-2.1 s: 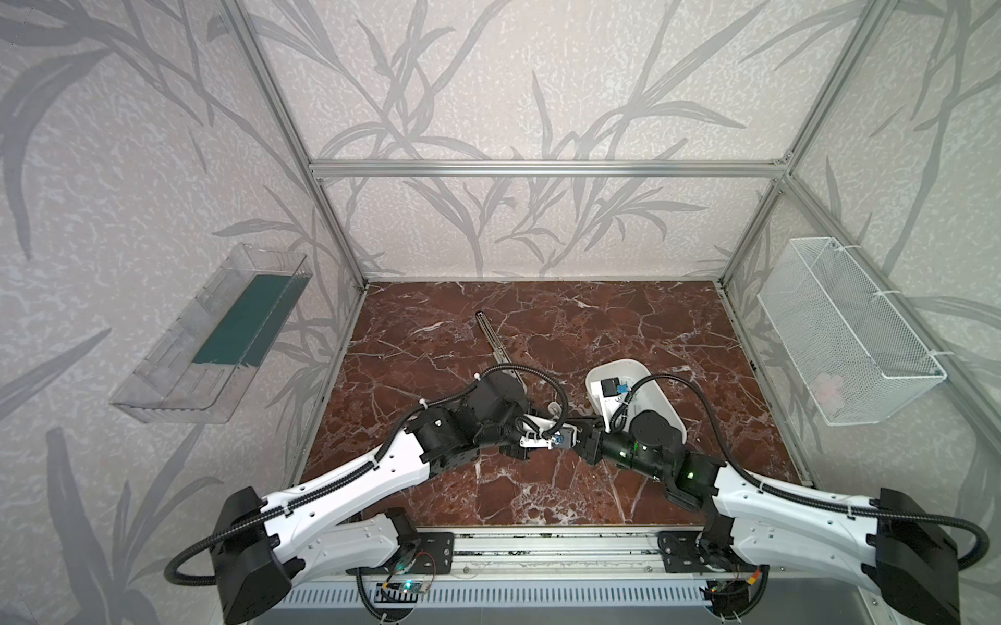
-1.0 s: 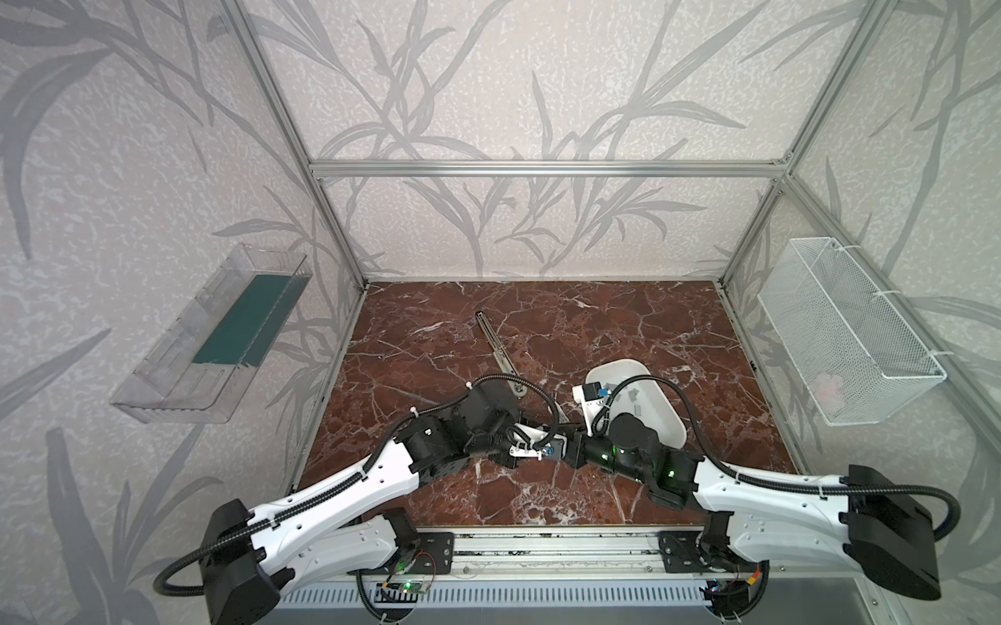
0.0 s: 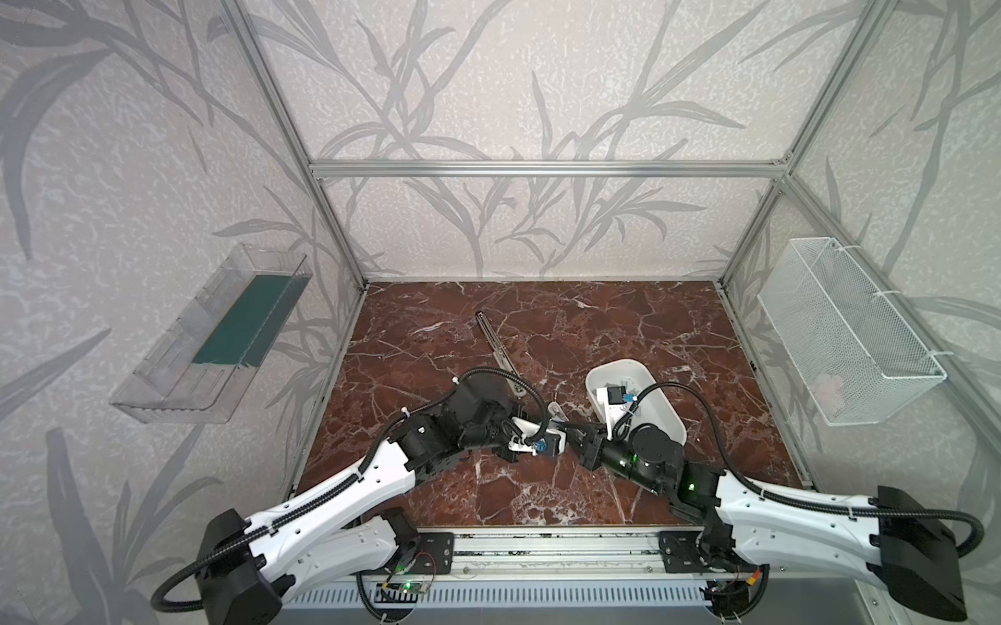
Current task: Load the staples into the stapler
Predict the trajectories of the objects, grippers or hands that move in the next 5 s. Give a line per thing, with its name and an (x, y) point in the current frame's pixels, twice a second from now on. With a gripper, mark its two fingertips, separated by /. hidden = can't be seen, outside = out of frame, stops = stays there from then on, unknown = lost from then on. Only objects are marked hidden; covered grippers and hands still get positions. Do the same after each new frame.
robot's left gripper: (548, 418)/(547, 430) (544, 410)/(544, 422) (543, 408)/(543, 420) (534, 394)/(535, 415) (531, 380)/(533, 403) (535, 388)/(535, 407) (555, 432)/(547, 453) (554, 436)/(548, 451) (548, 432)/(544, 442) (527, 456)/(520, 464) (524, 473)/(516, 480)
robot's right gripper: (560, 425)/(562, 424) (572, 423)/(573, 423) (578, 427)/(580, 426) (577, 431)/(578, 431) (579, 434)/(581, 434) (580, 434)/(581, 434) (564, 440)/(566, 439) (554, 445)/(555, 444) (562, 442)/(568, 440) (593, 430)/(606, 427) (591, 434)/(607, 431)

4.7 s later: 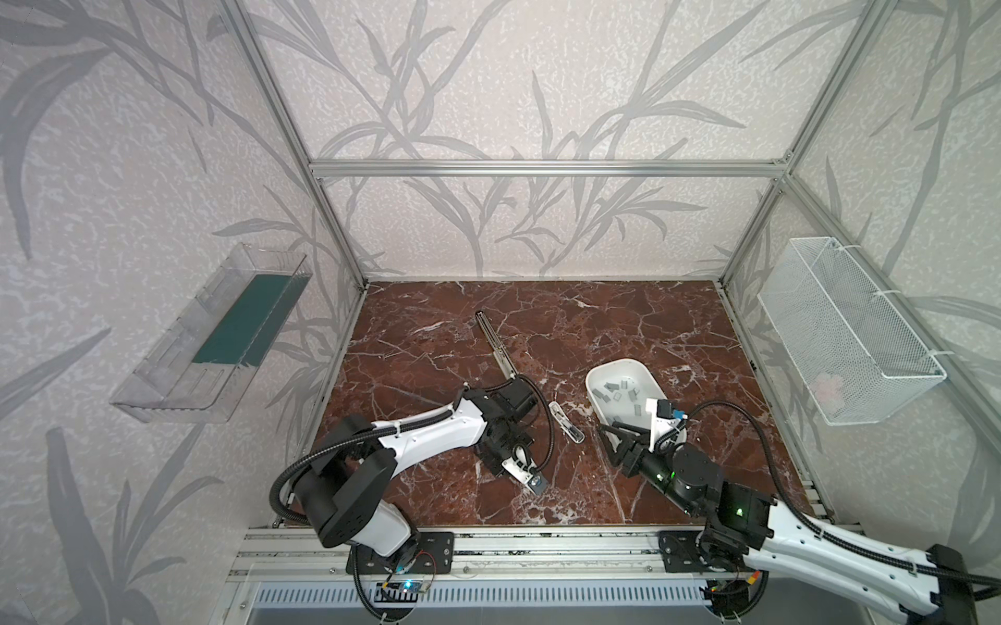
robot's left gripper: (525, 467)/(517, 474) (529, 466)/(521, 472) (536, 448)/(527, 452) (538, 443)/(525, 450) (549, 427)/(535, 438) (567, 384)/(555, 409) (528, 359)/(557, 395) (489, 392)/(528, 398) (509, 419)/(546, 431) (511, 418)/(543, 429) (511, 410)/(542, 419)
robot's right gripper: (598, 427)/(612, 425) (588, 432)/(605, 429) (592, 416)/(610, 415) (597, 413)/(614, 412) (594, 408)/(616, 404) (615, 391)/(633, 391) (617, 405)/(632, 406) (624, 422)/(636, 423) (619, 435)/(629, 436) (613, 434)/(621, 434) (610, 431)/(618, 432)

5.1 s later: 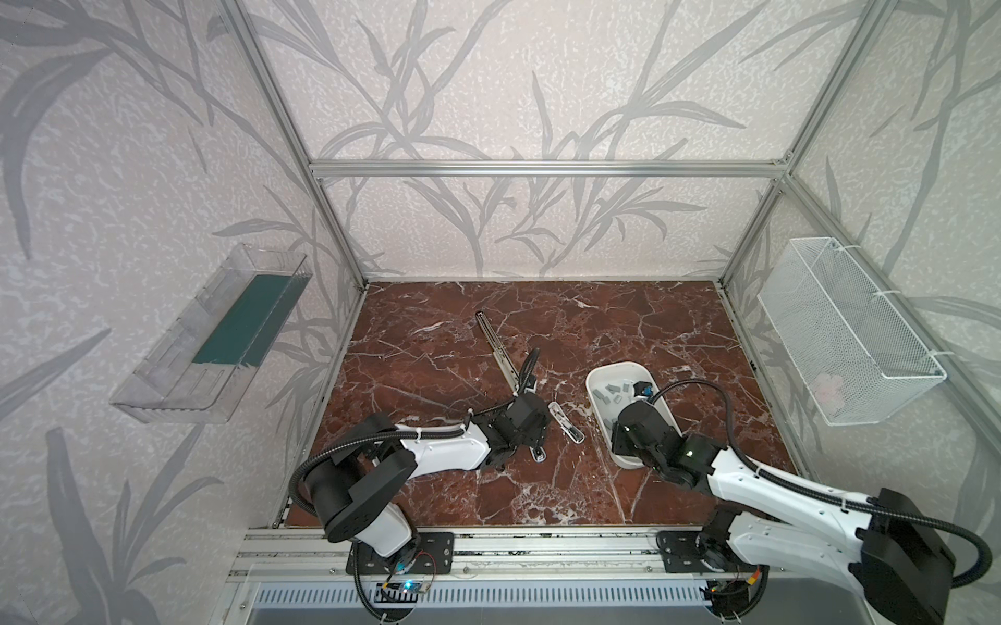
robot's left gripper: (511, 410)/(542, 419) (487, 369)/(526, 375) (462, 372)/(504, 377) (454, 374)/(497, 378) (456, 366)/(499, 370) (459, 363)/(501, 369) stops
robot's right gripper: (613, 427)/(622, 428) (619, 387)/(635, 388) (609, 375)/(624, 374) (597, 380)/(612, 380) (603, 388)/(615, 389) stops

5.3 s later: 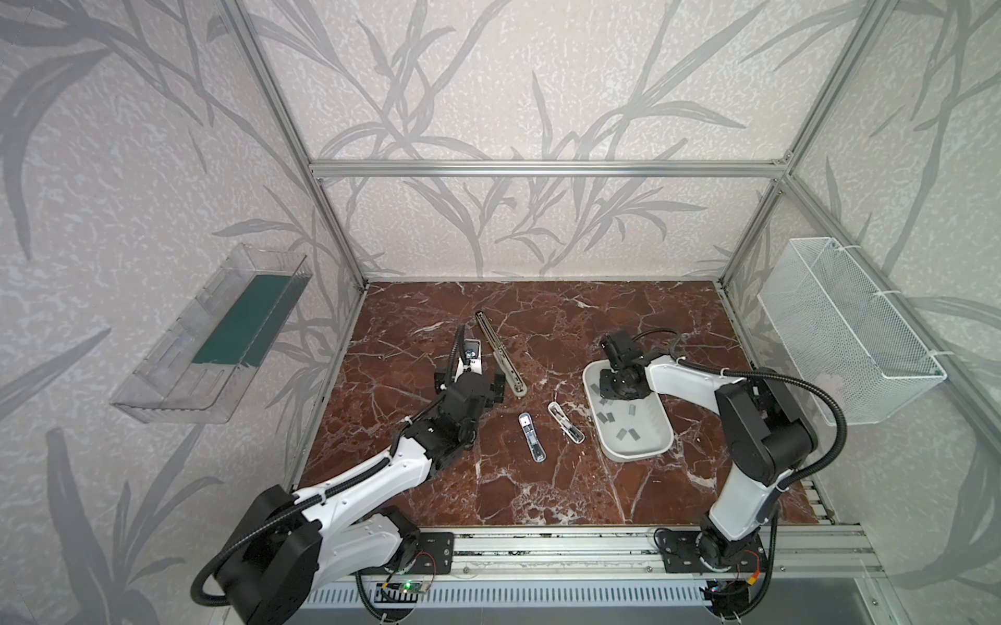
robot's left gripper: (452, 362)/(494, 365) (449, 329)/(492, 327) (420, 357)/(463, 347) (402, 403)/(444, 391) (405, 417)/(446, 404) (433, 419)/(472, 411) (456, 438)/(488, 435) stops
robot's right gripper: (610, 390)/(614, 390) (608, 392)/(612, 392) (622, 367)/(627, 367) (589, 390)/(594, 389) (554, 429)/(559, 427) (530, 441)/(534, 439) (530, 445)/(534, 442) (531, 440)/(535, 438) stops

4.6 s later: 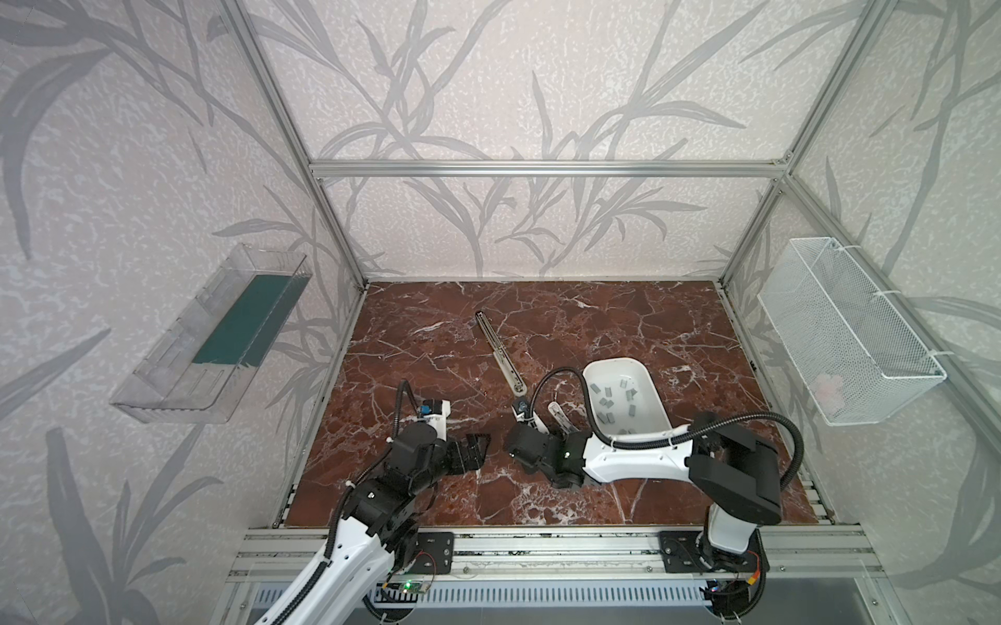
robot's left gripper: (456, 441)/(489, 437) (456, 441)/(489, 437) (456, 439)/(489, 436) (456, 439)/(489, 435) (456, 438)/(489, 435) (456, 438)/(489, 435) (456, 438)/(489, 435) (456, 438)/(489, 435) (454, 437)/(487, 434) (474, 424)/(496, 418) (515, 426)/(535, 426)
robot's right gripper: (528, 437)/(532, 435) (529, 437)/(533, 435) (531, 438)/(535, 436) (532, 440)/(536, 438) (535, 442)/(539, 440) (534, 445)/(539, 442) (532, 450)/(544, 445) (530, 441)/(541, 436) (533, 444)/(539, 441) (530, 431)/(539, 428) (544, 428)/(553, 425)

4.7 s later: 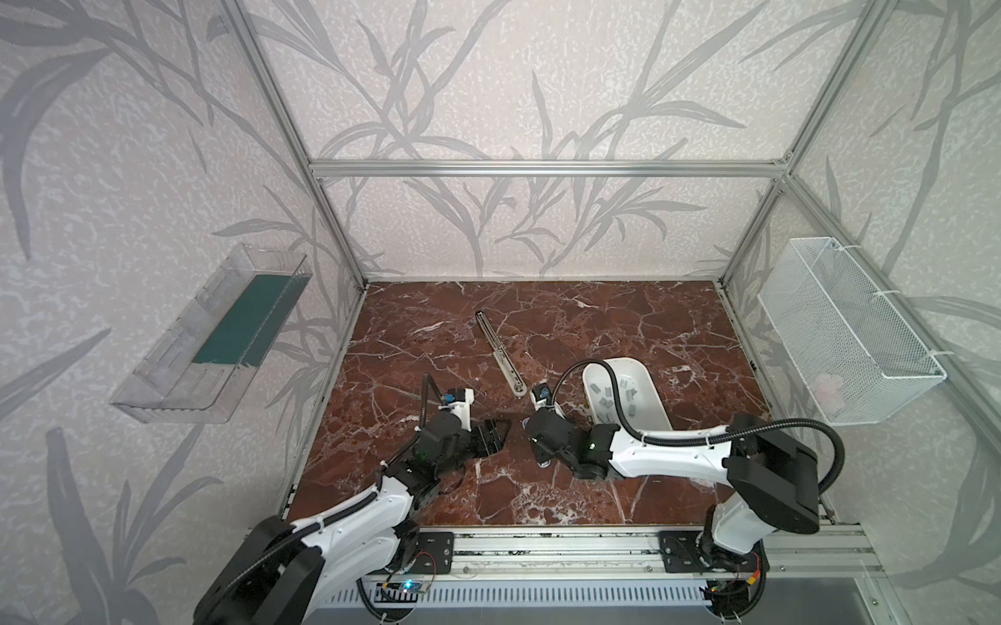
robot's left gripper: (490, 426)/(511, 423) (523, 426)/(538, 425) (533, 421)/(538, 421) stops
robot's right gripper: (535, 428)/(543, 425) (547, 429)/(556, 426) (543, 431)/(550, 428) (538, 430)/(544, 427) (541, 427)/(543, 426) (541, 432)/(542, 432) (543, 439)/(544, 439) (543, 446)/(544, 446) (544, 452)/(545, 451) (539, 452)/(545, 450) (541, 448)/(557, 441)

